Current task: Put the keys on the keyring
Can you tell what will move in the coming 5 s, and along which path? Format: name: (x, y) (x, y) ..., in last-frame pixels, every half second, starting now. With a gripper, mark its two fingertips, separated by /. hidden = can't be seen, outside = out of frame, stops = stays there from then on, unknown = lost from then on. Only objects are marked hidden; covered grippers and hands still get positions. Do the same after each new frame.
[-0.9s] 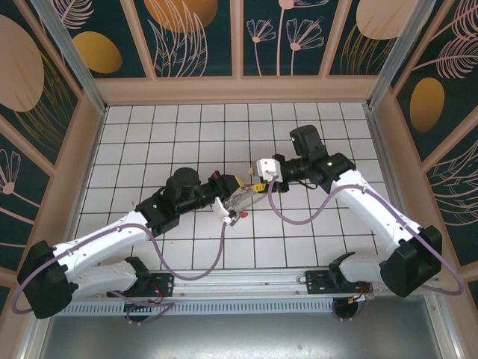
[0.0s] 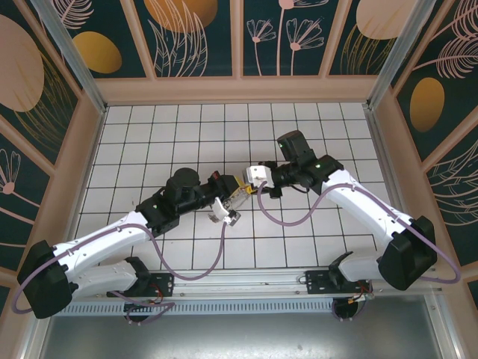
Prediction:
metal plate with keyrings: (235, 200) (237, 200) (243, 182) (263, 162) (246, 171) (241, 202) (243, 217) (245, 232) (247, 244) stops
key with red tag: hidden hidden (228, 219) hidden (223, 199) hidden hidden hidden (257, 253) stops
second key with red tag: hidden hidden hidden (261, 146) (258, 143) (240, 189) (245, 212) (250, 234) (255, 253) stops
robot's left gripper: (242, 183)/(242, 183) (240, 183)/(239, 185) (231, 165)/(235, 191) (197, 135)/(221, 160) (172, 137)/(196, 142) (157, 147)/(179, 144) (134, 167)/(161, 162) (129, 172)/(157, 169) (130, 175)/(158, 173) (131, 170)/(158, 167) (127, 164)/(154, 159)
robot's right gripper: (245, 189)/(245, 188) (247, 184)/(247, 183) (250, 167)/(250, 166) (262, 148)/(262, 148) (258, 141)/(258, 141) (243, 198)/(243, 197) (248, 200)/(248, 200) (255, 206)/(257, 188) (293, 177)/(314, 159) (324, 170)/(349, 172) (323, 161)/(349, 165)

